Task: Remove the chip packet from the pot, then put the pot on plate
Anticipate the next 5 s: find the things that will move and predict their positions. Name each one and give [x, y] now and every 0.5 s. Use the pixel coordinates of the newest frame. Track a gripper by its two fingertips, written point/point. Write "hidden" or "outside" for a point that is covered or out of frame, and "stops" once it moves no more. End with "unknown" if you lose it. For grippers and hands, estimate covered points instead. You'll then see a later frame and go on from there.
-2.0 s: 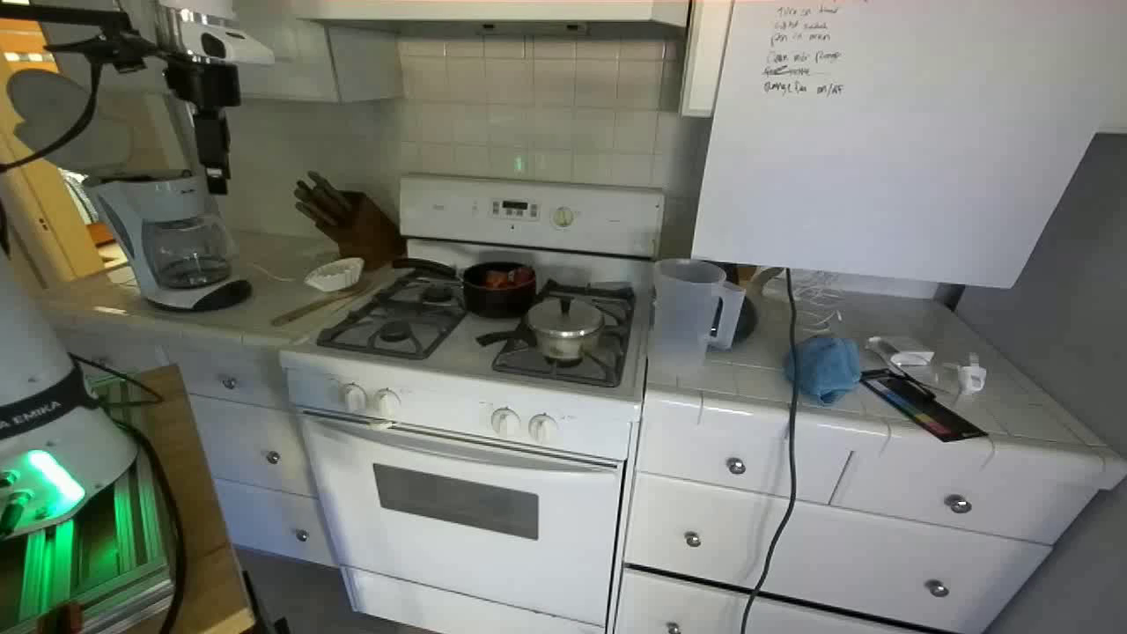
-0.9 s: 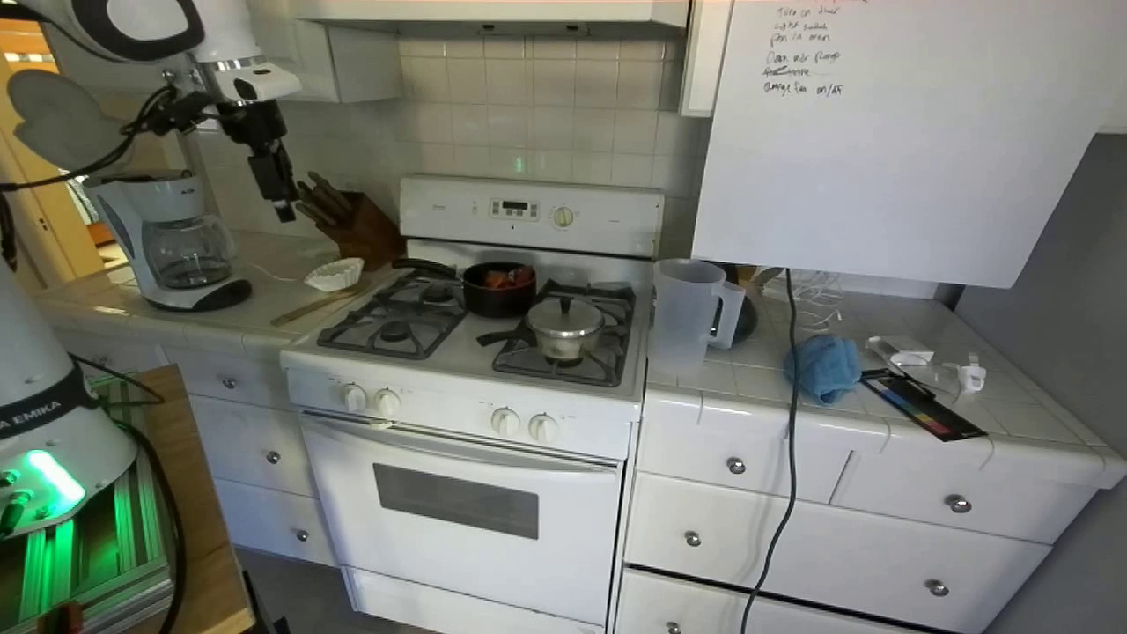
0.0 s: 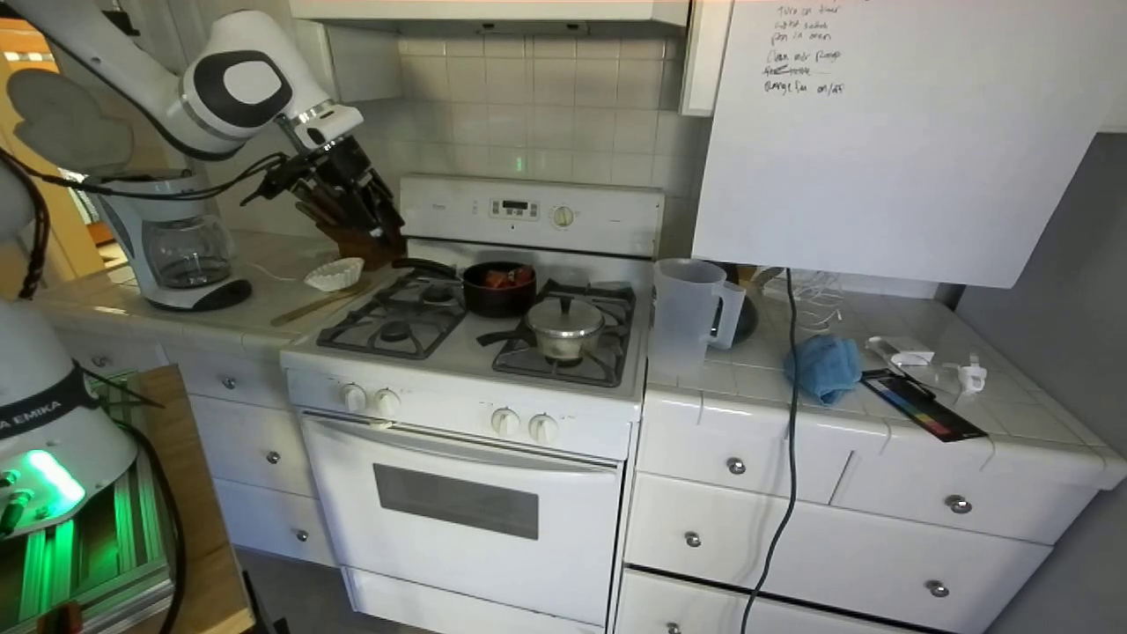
gripper: [391, 246]/[400, 227] [391, 247]/[400, 228] [438, 229]/[427, 214] [469, 246]/[445, 235] [500, 272]/[473, 265] [512, 273]/[487, 270] [523, 264]/[512, 264] [523, 261]/[520, 260] [520, 241]/[502, 240] [502, 261]/[474, 259] [501, 283]/[475, 279]

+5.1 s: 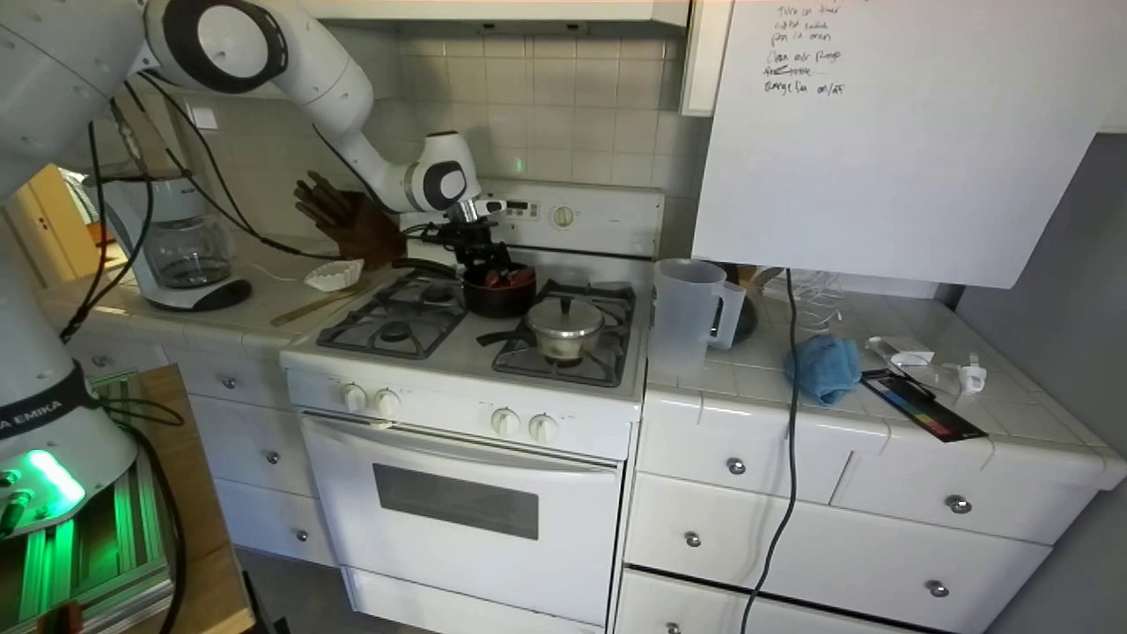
red chip packet: [505, 282] [506, 282] [509, 280] [512, 271] [534, 239] [566, 231] [574, 256] [574, 277] [572, 295] stops
gripper: [504, 282]/[477, 278] [508, 273]/[489, 270] [504, 275]/[499, 274] [505, 269]/[505, 268] [526, 220]/[526, 220] [557, 214]/[557, 214] [563, 251]/[563, 251] [568, 261]/[568, 261] [571, 262]/[566, 255] [542, 251]/[528, 240] [524, 261]/[508, 254]

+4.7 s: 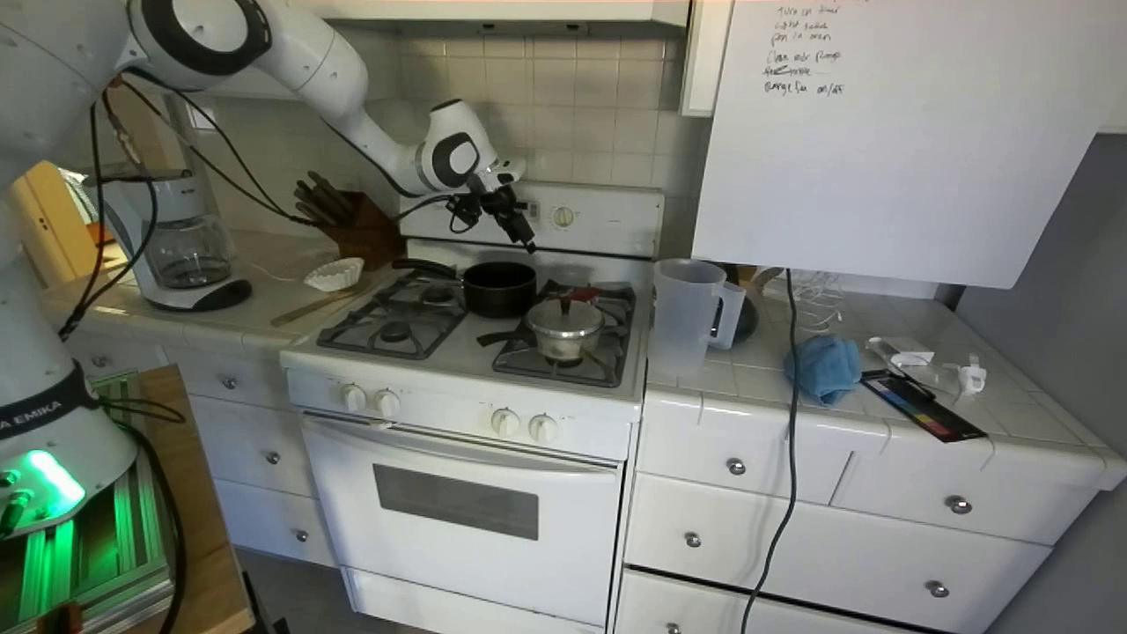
black pot with long handle: [493, 289] [493, 289] [493, 289] [493, 289] [491, 287] [488, 284] [478, 276] [466, 263] [439, 253] [408, 253] [402, 266]
gripper: [533, 251]/[518, 240] [520, 270]/[503, 263] [514, 291]/[498, 281] [511, 305]/[499, 297] [509, 299]/[506, 297] [511, 289]/[510, 289] [498, 285]/[498, 284] [490, 282]/[490, 281] [475, 256]/[474, 255] [443, 261]/[442, 260] [441, 271]/[440, 270]

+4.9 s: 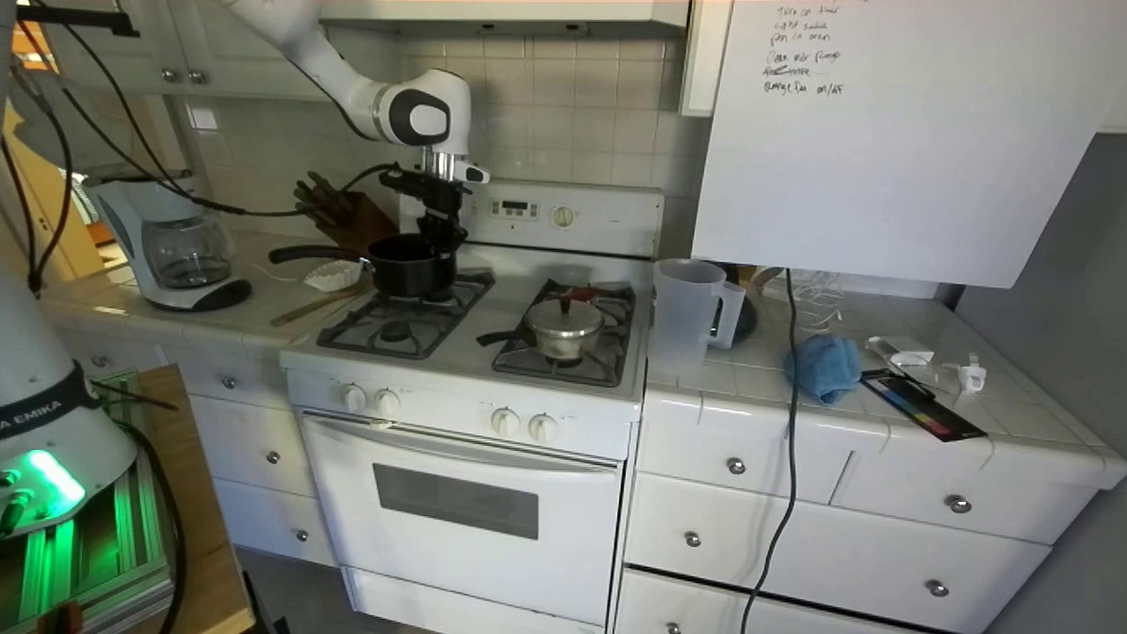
black pot with long handle: [403, 264] [395, 277] [387, 291] [379, 297] stops
gripper: [442, 269]/[441, 268] [434, 282]/[432, 281] [422, 299]/[421, 299] [414, 300]/[413, 300] [405, 306]/[403, 305] [405, 306]/[404, 305] [407, 303]/[406, 303] [413, 303]/[412, 302] [415, 305]/[408, 301] [427, 293]/[408, 283] [423, 276]/[395, 263]

